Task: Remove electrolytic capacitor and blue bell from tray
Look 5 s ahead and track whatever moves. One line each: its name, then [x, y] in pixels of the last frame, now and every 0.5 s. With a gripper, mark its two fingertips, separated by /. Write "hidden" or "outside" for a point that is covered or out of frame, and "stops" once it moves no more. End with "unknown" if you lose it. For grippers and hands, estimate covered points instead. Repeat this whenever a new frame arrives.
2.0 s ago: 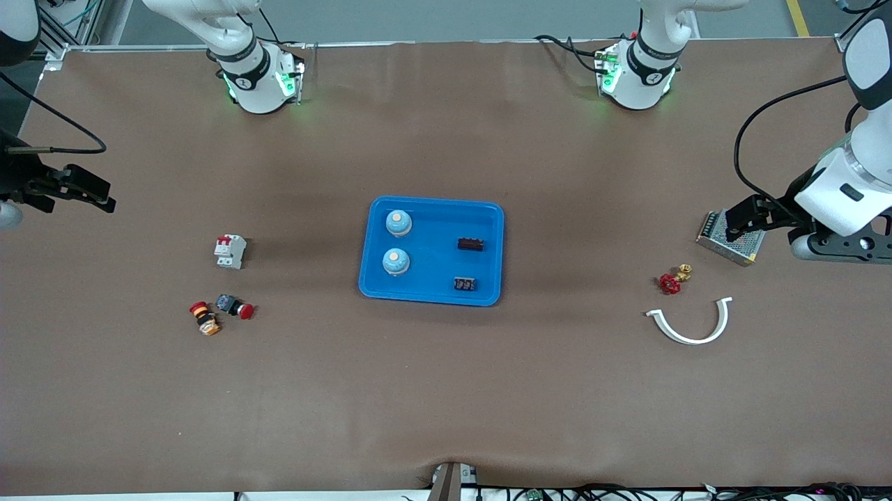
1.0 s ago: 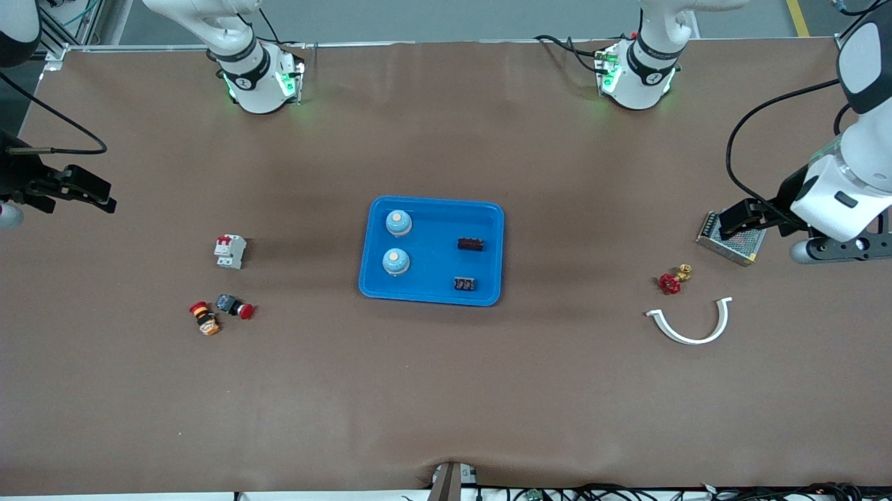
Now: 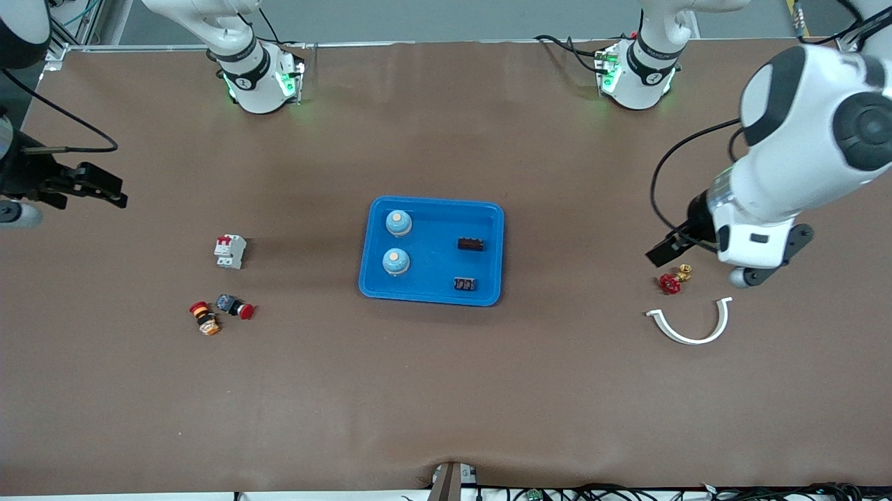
robot's left gripper: [652, 258]/[688, 228] [608, 272]/[633, 235] [578, 289]/[596, 249] [545, 298]/[553, 258] [509, 298]/[514, 259] [479, 294]/[485, 257] [469, 296]/[475, 260] [469, 302]/[474, 267] [464, 303]/[470, 268] stops
robot's right gripper: [68, 204]/[123, 203] [171, 177]/[225, 177] [290, 151]/[340, 154] [348, 169]/[391, 171] [374, 175]/[414, 177] [377, 189]/[415, 192] [381, 204]/[418, 208] [383, 209]/[418, 213] [381, 215]/[416, 218] stops

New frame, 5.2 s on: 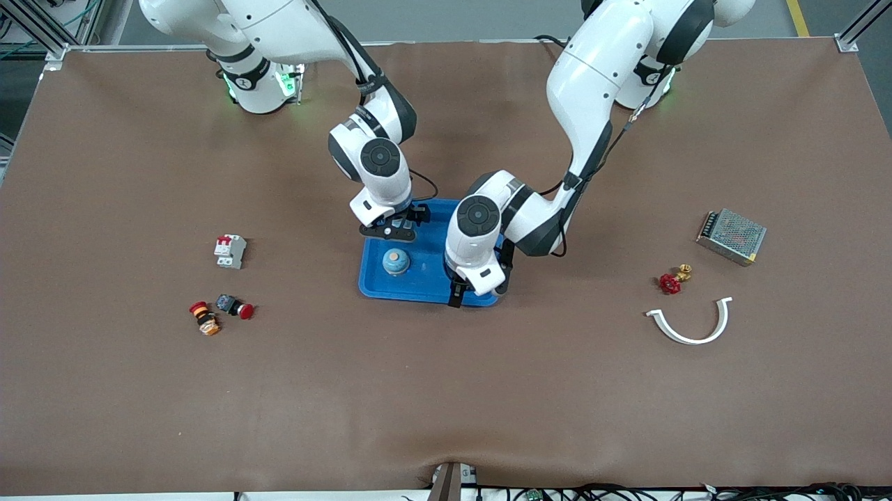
blue bell: [399, 223] [399, 223] [399, 223] [399, 223] [391, 221] [344, 228] [266, 243] [206, 252] [166, 252] [136, 251] [144, 247]
robot's left gripper: [455, 299]/[462, 265] [458, 297]/[464, 263] [459, 296]/[465, 263] [464, 292]/[471, 258] [463, 292]/[470, 259] [462, 281]/[465, 268] [465, 279]/[468, 267] [469, 271]/[476, 260] [491, 250]/[502, 242] [521, 231]/[535, 228] [552, 212]/[566, 212]
robot's right gripper: [384, 219]/[418, 223] [384, 220]/[418, 224] [387, 221]/[415, 225] [390, 222]/[414, 225] [387, 216]/[411, 218] [337, 221]/[365, 218] [258, 240]/[285, 230] [203, 252]/[228, 238] [151, 259]/[176, 242] [119, 256]/[143, 239] [133, 254]/[156, 238]

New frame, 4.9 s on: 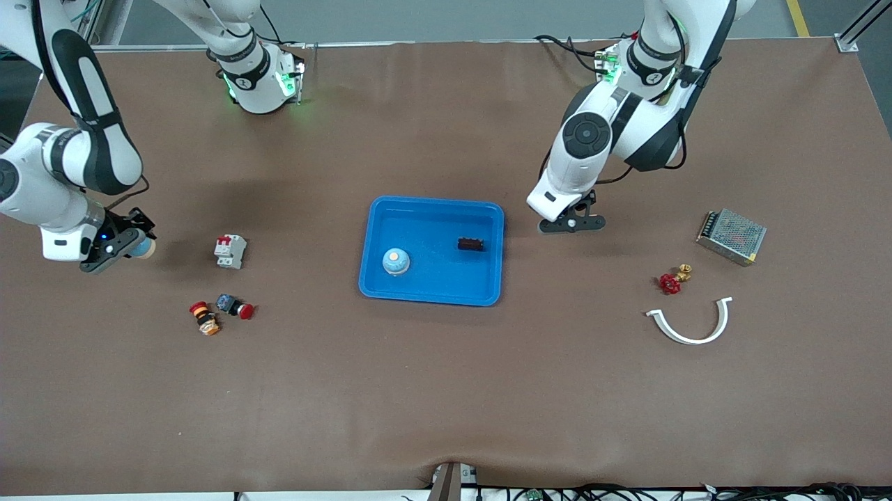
blue bell: [139, 246] [156, 249] [160, 251] stops
robot's left gripper: [548, 215]/[563, 214] [553, 212]/[566, 213] [555, 208]/[568, 209] [562, 210]/[575, 212] [565, 213]/[578, 215] [565, 214]/[577, 215] [564, 216]/[576, 217] [556, 215]/[584, 218] [551, 219]/[586, 218] [545, 228]/[580, 222] [534, 239]/[561, 217]
robot's right gripper: [127, 254]/[149, 237] [144, 255]/[165, 240] [152, 259]/[173, 243] [154, 260]/[175, 244] [151, 261]/[176, 242] [147, 261]/[176, 239] [133, 260]/[164, 238] [150, 252]/[188, 234] [227, 230]/[270, 222] [294, 224]/[336, 224] [333, 238]/[372, 241]

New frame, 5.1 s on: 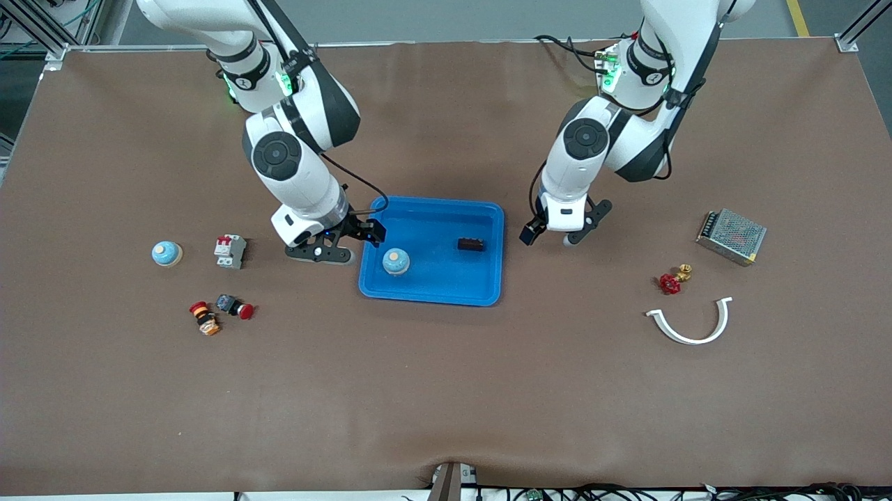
blue bell: [396, 262] [396, 262] [396, 262] [396, 262] [396, 262] [396, 262] [396, 262] [396, 262] [397, 258] [363, 258] [320, 259]
robot's left gripper: [530, 241]/[555, 218] [516, 250]/[530, 220] [503, 257]/[509, 224] [482, 266]/[485, 232] [472, 274]/[475, 240] [468, 270]/[471, 237] [468, 268]/[471, 235] [469, 267]/[472, 234] [469, 264]/[472, 239] [469, 260]/[471, 247] [476, 256]/[480, 244]
robot's right gripper: [337, 240]/[376, 243] [361, 247]/[398, 252] [367, 254]/[402, 259] [372, 259]/[407, 264] [377, 260]/[412, 264] [379, 260]/[413, 265] [378, 261]/[413, 265] [385, 264]/[409, 267] [387, 259]/[412, 261] [374, 236]/[401, 236] [303, 250]/[332, 242]

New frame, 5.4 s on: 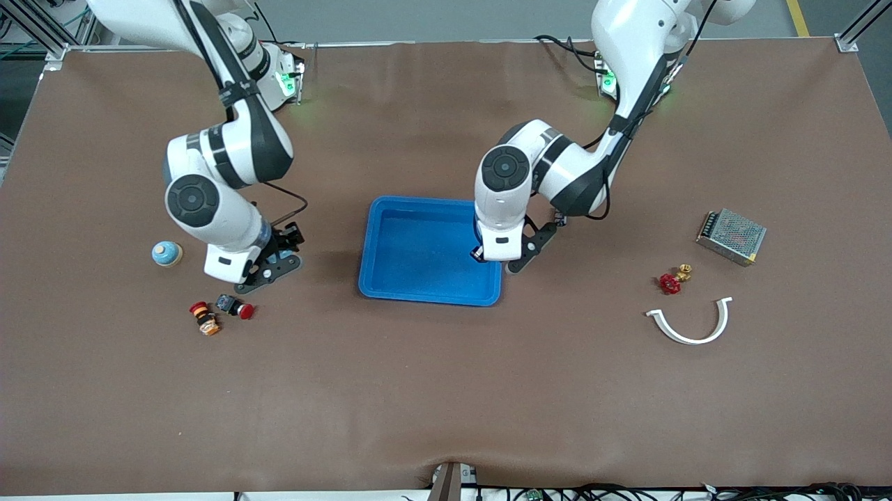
robot's left gripper: [491, 256]/[501, 246] [522, 250]/[536, 245] [540, 260]/[555, 257] [555, 276]/[569, 275] [549, 272]/[563, 273] [540, 265]/[554, 267] [545, 265]/[558, 268] [553, 269]/[566, 272] [551, 268]/[567, 272] [542, 266]/[578, 273] [555, 275]/[593, 277]
robot's right gripper: [268, 262]/[294, 249] [258, 269]/[282, 255] [258, 268]/[281, 254] [260, 274]/[282, 260] [263, 276]/[285, 262] [264, 277]/[286, 263] [259, 279]/[289, 261] [251, 269]/[285, 251] [248, 249]/[287, 231] [182, 224]/[231, 207] [136, 212]/[192, 204]

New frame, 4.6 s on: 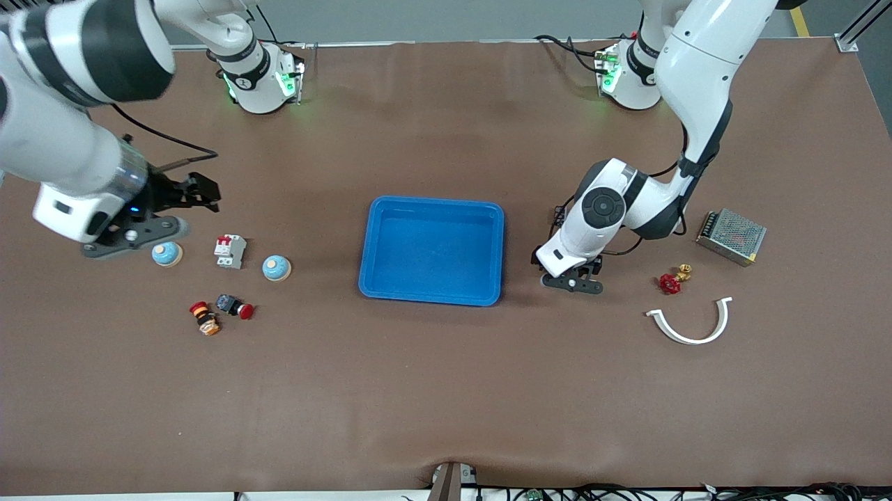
robot's left gripper: [543, 268]/[579, 273] [559, 276]/[597, 278] [602, 297]/[642, 293] [649, 305]/[691, 302] [664, 305]/[707, 303] [688, 268]/[736, 266] [729, 222]/[784, 221] [750, 193]/[807, 192] [762, 191]/[821, 190] [789, 196]/[851, 199] [781, 204]/[844, 206]
robot's right gripper: [165, 223]/[216, 207] [127, 214]/[183, 207] [97, 217]/[154, 213] [58, 220]/[113, 221] [69, 221]/[124, 220] [78, 222]/[133, 220] [62, 232]/[117, 232] [51, 239]/[107, 240] [41, 240]/[97, 241] stops

